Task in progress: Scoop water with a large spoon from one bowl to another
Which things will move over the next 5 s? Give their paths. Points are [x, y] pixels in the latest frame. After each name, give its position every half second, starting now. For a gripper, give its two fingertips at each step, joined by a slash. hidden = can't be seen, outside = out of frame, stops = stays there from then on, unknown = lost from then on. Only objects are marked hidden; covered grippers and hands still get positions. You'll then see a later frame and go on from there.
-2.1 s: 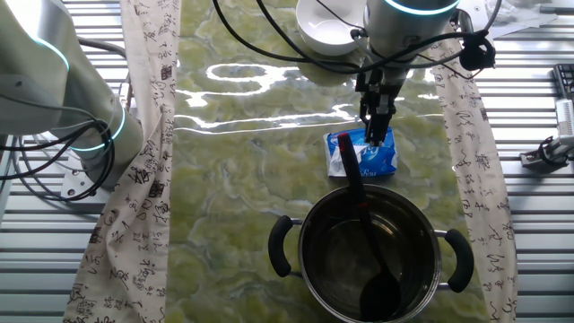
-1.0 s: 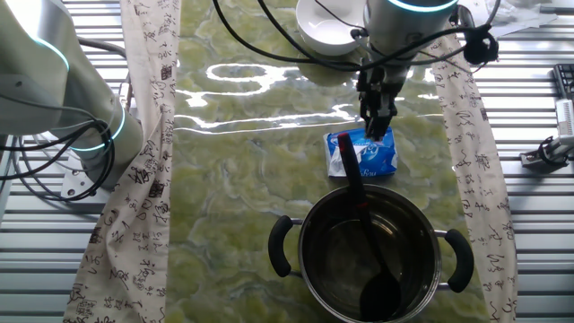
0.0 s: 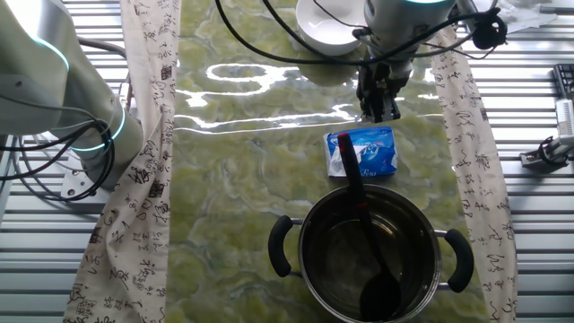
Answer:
gripper: [366, 118]/[366, 118] [368, 116]/[368, 116] [369, 124]/[369, 124] [367, 136]/[367, 136] [371, 144]/[371, 144] [368, 151]/[368, 151] [363, 159]/[363, 159] [362, 165]/[362, 165] stops

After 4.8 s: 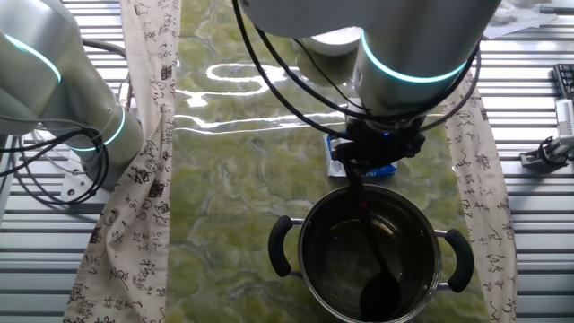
gripper: [362, 169]/[362, 169] [362, 169]/[362, 169] [362, 169]/[362, 169] [362, 176]/[362, 176] [357, 193]/[357, 193] [355, 202]/[355, 202] [356, 206]/[356, 206] [361, 210]/[361, 210] [364, 213]/[364, 213] [371, 211]/[371, 211] [374, 211]/[374, 211]

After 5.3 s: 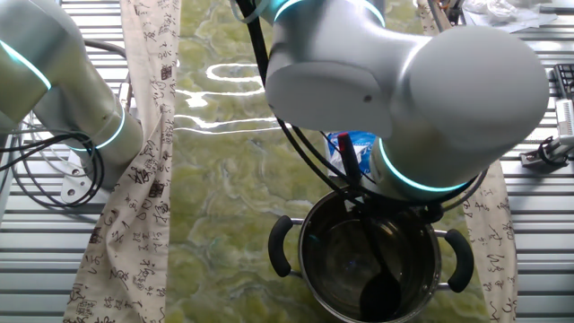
gripper: [374, 211]/[374, 211] [371, 211]/[376, 209] [361, 213]/[384, 207] [353, 216]/[385, 209] [349, 217]/[381, 210] [346, 216]/[377, 209] [343, 214]/[374, 208] [341, 212]/[372, 206] [340, 213]/[370, 206] [345, 213]/[364, 209] [344, 214]/[364, 209]

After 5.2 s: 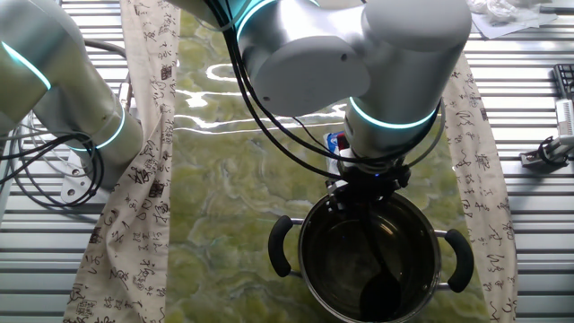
black and red ladle: [370, 234] [370, 234] [366, 235] [364, 235] [364, 234] [364, 231] [364, 227] [363, 222] [361, 217] [359, 213] [357, 212]
gripper: [344, 214]/[364, 209] [345, 214]/[364, 209] [347, 213]/[362, 210] [351, 213]/[358, 211] [352, 211]/[359, 210] [353, 207]/[360, 206] [353, 203]/[360, 203] [352, 199]/[360, 198] [351, 193]/[359, 193] [351, 189]/[359, 189] [351, 187]/[359, 188]

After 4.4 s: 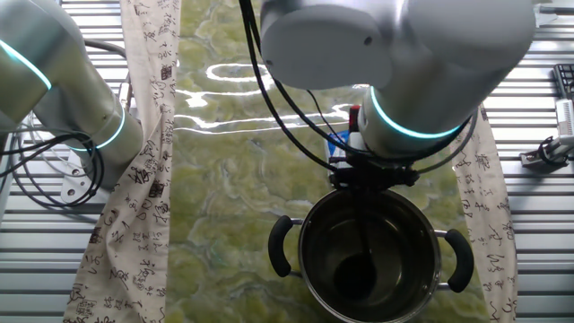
black and red ladle: [360, 213] [357, 212] [354, 212] [350, 212] [346, 213] [344, 212] [344, 210] [345, 208] [347, 206] [350, 202] [354, 196]
gripper: [351, 189]/[359, 190] [351, 188]/[359, 188] [349, 188]/[358, 188] [349, 186]/[357, 188] [349, 185]/[357, 188] [350, 184]/[357, 187] [351, 182]/[358, 186] [353, 178]/[360, 182] [356, 175]/[362, 179] [358, 173]/[365, 177] [359, 171]/[366, 174]

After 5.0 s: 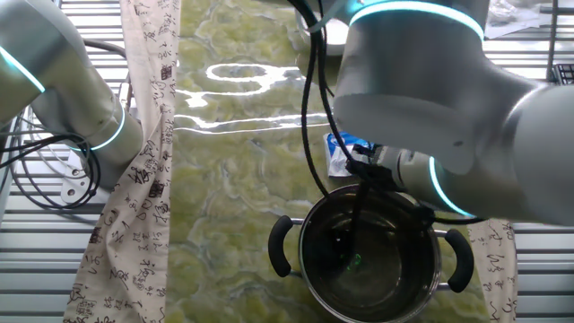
black and red ladle: [354, 196] [361, 192] [369, 188] [370, 194] [369, 201] [367, 202] [365, 203] [366, 201] [366, 199] [367, 196] [368, 193]

